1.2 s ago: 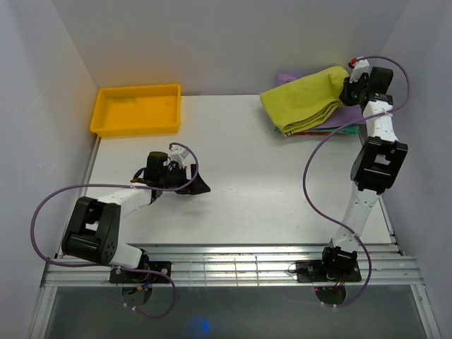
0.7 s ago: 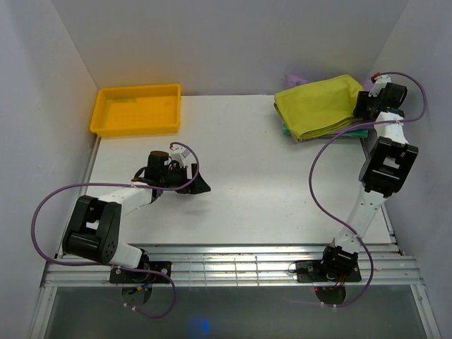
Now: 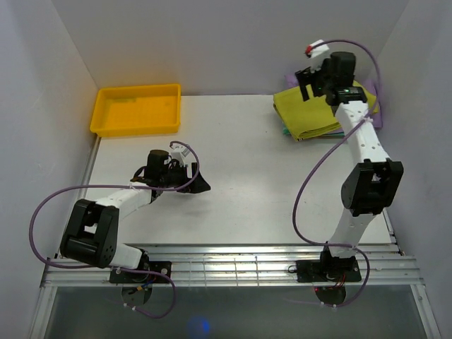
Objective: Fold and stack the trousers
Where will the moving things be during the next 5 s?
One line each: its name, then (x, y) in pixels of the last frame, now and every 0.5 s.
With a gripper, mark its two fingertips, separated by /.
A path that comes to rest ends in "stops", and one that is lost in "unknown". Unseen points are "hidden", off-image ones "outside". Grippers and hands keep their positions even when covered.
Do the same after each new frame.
robot's left gripper: (197, 186)/(210, 187) (195, 187)/(209, 189) (196, 188)/(209, 190) (196, 187)/(209, 189) (196, 188)/(209, 189) (196, 188)/(209, 190) (197, 189)/(210, 191) (201, 176)/(214, 179) (221, 143)/(233, 145) (220, 152)/(232, 154) (199, 157)/(212, 159)
robot's right gripper: (304, 89)/(325, 79) (266, 125)/(280, 111) (272, 112)/(284, 98) (277, 114)/(284, 104) (285, 92)/(285, 92) (282, 89)/(293, 77) (296, 64)/(318, 51) (366, 97)/(388, 95) (369, 109)/(369, 109) (372, 125)/(373, 125) (358, 111)/(381, 104)

